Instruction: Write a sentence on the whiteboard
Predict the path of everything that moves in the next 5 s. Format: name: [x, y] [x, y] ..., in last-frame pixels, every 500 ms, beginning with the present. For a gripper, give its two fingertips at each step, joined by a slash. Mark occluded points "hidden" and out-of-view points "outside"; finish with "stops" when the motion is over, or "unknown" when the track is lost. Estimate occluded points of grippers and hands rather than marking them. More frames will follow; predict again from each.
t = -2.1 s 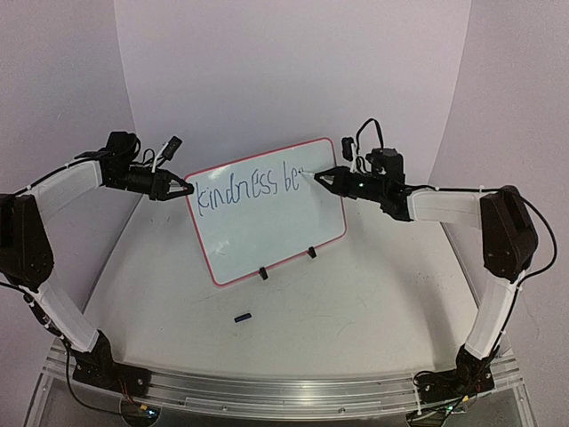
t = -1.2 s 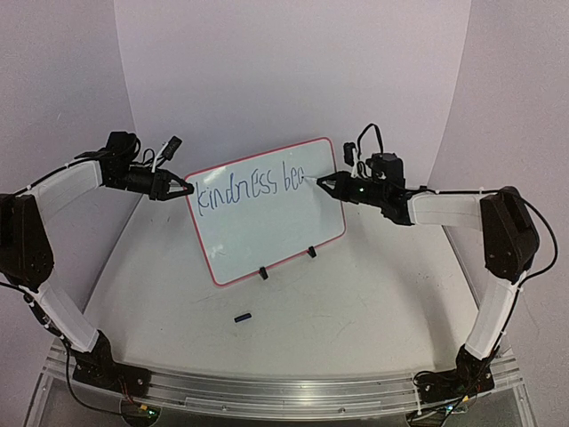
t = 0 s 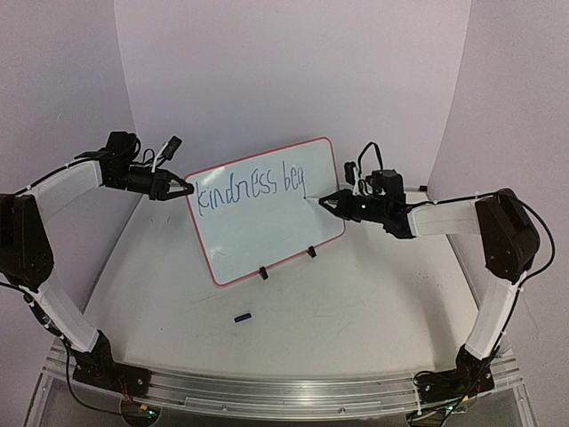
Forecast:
white marker pen: [320, 201] [321, 193] [330, 179] [333, 178] [327, 178] [325, 178] [326, 173] [324, 175] [325, 182] stops
right gripper: [319, 199]/[318, 203] [320, 191]/[320, 195] [330, 177]/[329, 181] [333, 176]/[332, 180] [327, 175]/[326, 179] [325, 175]/[324, 179] [326, 171]/[325, 174] [324, 173]/[323, 177] [325, 180]/[324, 184] stops

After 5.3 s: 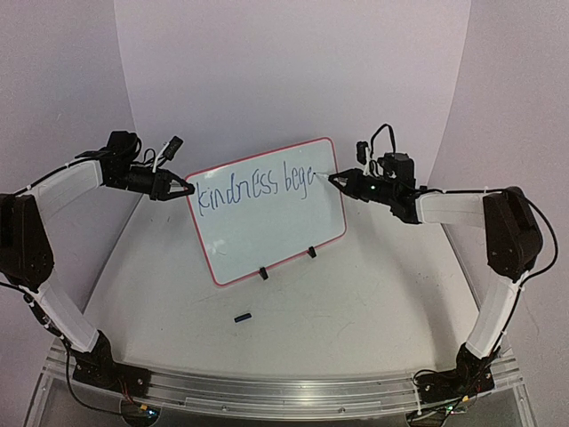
white marker pen: [330, 179] [333, 177] [333, 168] [328, 167] [330, 183] [332, 184] [334, 176] [336, 171] [337, 176] [338, 182] [338, 185]

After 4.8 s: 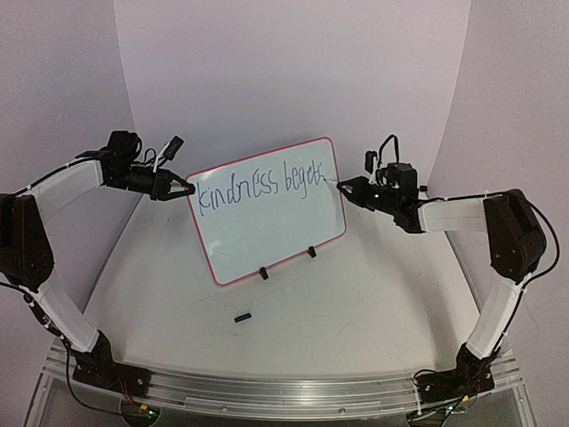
white marker pen: [339, 185] [337, 184] [351, 168] [354, 173] [356, 178] [314, 207] [264, 240] [238, 240] [228, 240] [228, 238] [233, 247]
left gripper: [195, 187]/[195, 191] [195, 187]/[195, 191] [196, 188]/[196, 192] [196, 189]/[196, 193] [196, 189]/[196, 195] [190, 195]/[190, 200] [188, 203]/[188, 207] [195, 213]/[195, 218] [199, 221]/[199, 226] stops
right gripper: [338, 183]/[337, 187] [337, 182]/[335, 186] [351, 167]/[350, 171] [354, 171]/[353, 175] [356, 177]/[355, 181] [314, 204]/[313, 209] [264, 238]/[263, 243] [238, 238]/[237, 243] [227, 238]/[227, 243] [228, 237]/[227, 241] [233, 246]/[232, 250]

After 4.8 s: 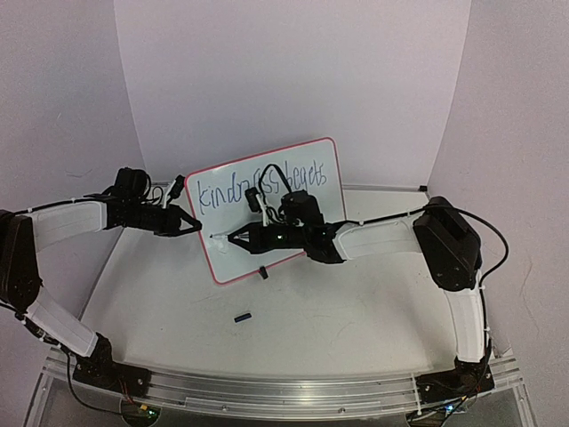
white marker pen: [229, 238] [237, 254] [242, 252] [240, 251] [238, 250] [242, 251] [251, 249] [252, 242] stops
right gripper: [229, 236]/[228, 240] [237, 252]/[237, 257] [242, 250]/[241, 254] [240, 249]/[239, 254] [238, 249]/[237, 253] [242, 249]/[241, 253] [250, 248]/[249, 252] [252, 240]/[251, 244] stops

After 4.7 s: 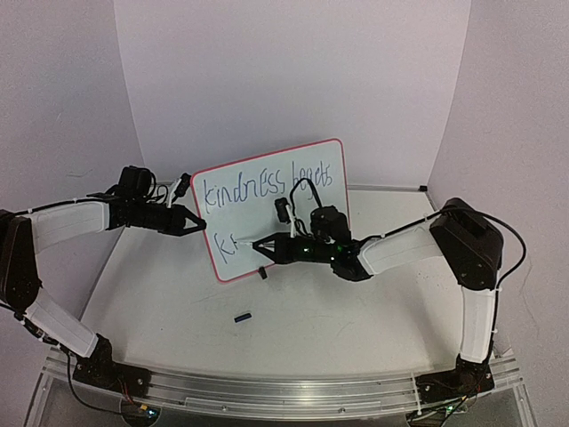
white marker pen: [253, 245] [248, 241] [249, 239] [256, 238] [255, 240] [257, 247] [257, 245] [257, 240] [262, 244] [267, 246] [272, 238]
right gripper: [253, 243]/[252, 247] [248, 239]/[247, 243] [248, 238]/[247, 242] [256, 236]/[255, 240] [254, 238]/[253, 243] [256, 244]/[255, 249] [256, 243]/[255, 247] [256, 238]/[255, 242] [261, 242]/[260, 246] [267, 244]/[266, 249] [272, 236]/[270, 240]

